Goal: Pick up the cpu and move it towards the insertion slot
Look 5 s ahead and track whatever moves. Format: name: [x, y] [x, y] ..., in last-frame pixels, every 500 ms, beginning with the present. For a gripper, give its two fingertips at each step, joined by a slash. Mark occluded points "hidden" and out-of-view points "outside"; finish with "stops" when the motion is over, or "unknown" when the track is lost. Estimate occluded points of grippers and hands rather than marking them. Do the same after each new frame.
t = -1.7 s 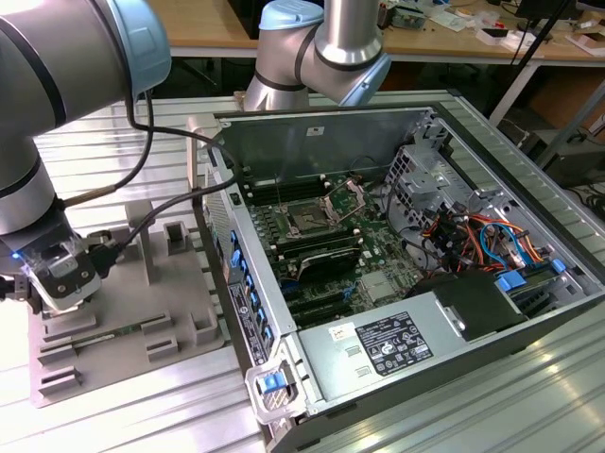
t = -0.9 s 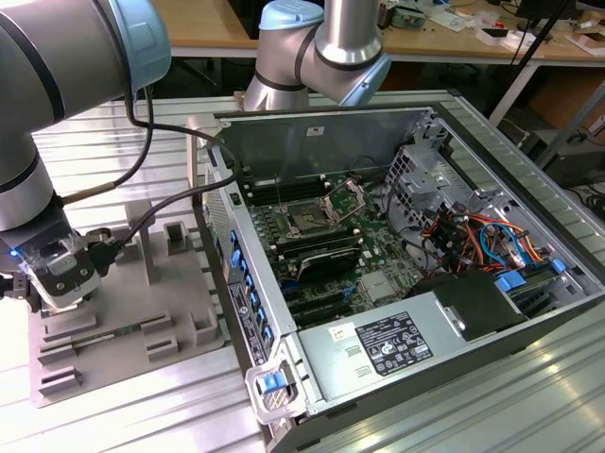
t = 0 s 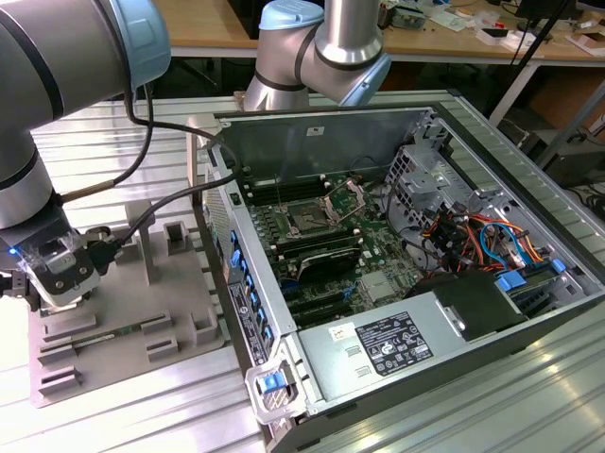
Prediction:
silver CPU chip: [60, 296] [59, 295] [58, 294] [57, 293] [56, 291] [55, 290] [55, 289] [54, 287] [54, 286] stops
gripper: [83, 289]/[40, 300] [83, 289]/[40, 299] [82, 288]/[39, 298] [82, 287]/[38, 297] [81, 285]/[38, 296] [81, 284]/[37, 295] [80, 283]/[36, 294] [80, 282]/[35, 293] [79, 281]/[35, 292] [79, 280]/[34, 291] [77, 276]/[31, 286]

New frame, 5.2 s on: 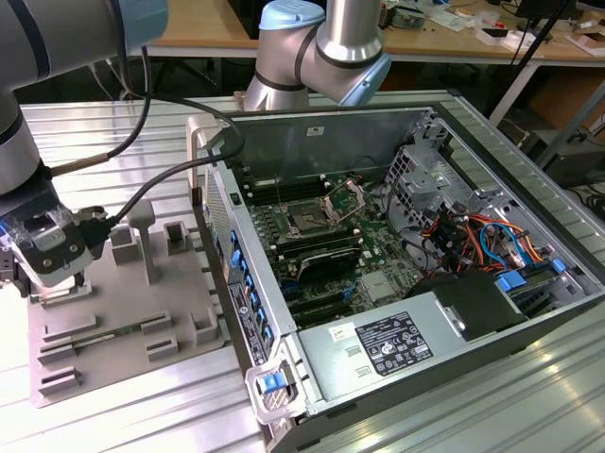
silver CPU chip: [52, 282] [51, 281] [50, 279] [49, 278] [49, 276] [48, 275] [47, 274] stops
gripper: [77, 275]/[31, 286] [76, 274]/[30, 285] [76, 273]/[30, 284] [75, 272]/[29, 282] [74, 271]/[28, 281] [74, 269]/[27, 280] [73, 268]/[26, 279] stops

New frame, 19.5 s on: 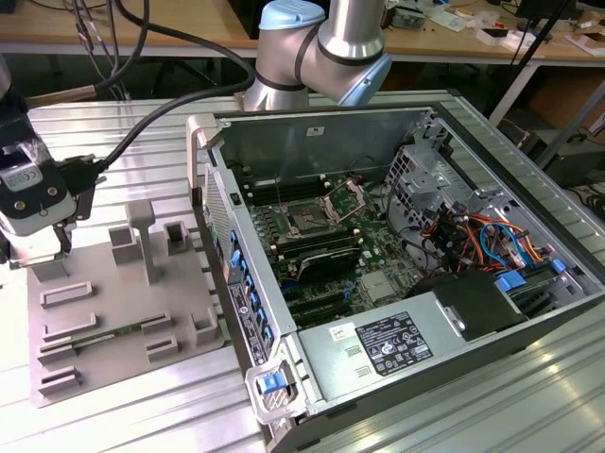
silver CPU chip: [35, 246] [34, 245] [33, 244] [32, 243] [32, 242] [31, 240] [30, 238] [29, 236] [27, 234] [26, 232] [25, 230]
gripper: [64, 241]/[12, 251] [63, 240]/[11, 250] [63, 239]/[10, 249] [62, 238]/[10, 248] [62, 237]/[9, 247] [62, 236]/[8, 246] [61, 234]/[7, 244] [60, 231]/[6, 241] [59, 230]/[5, 240] stops

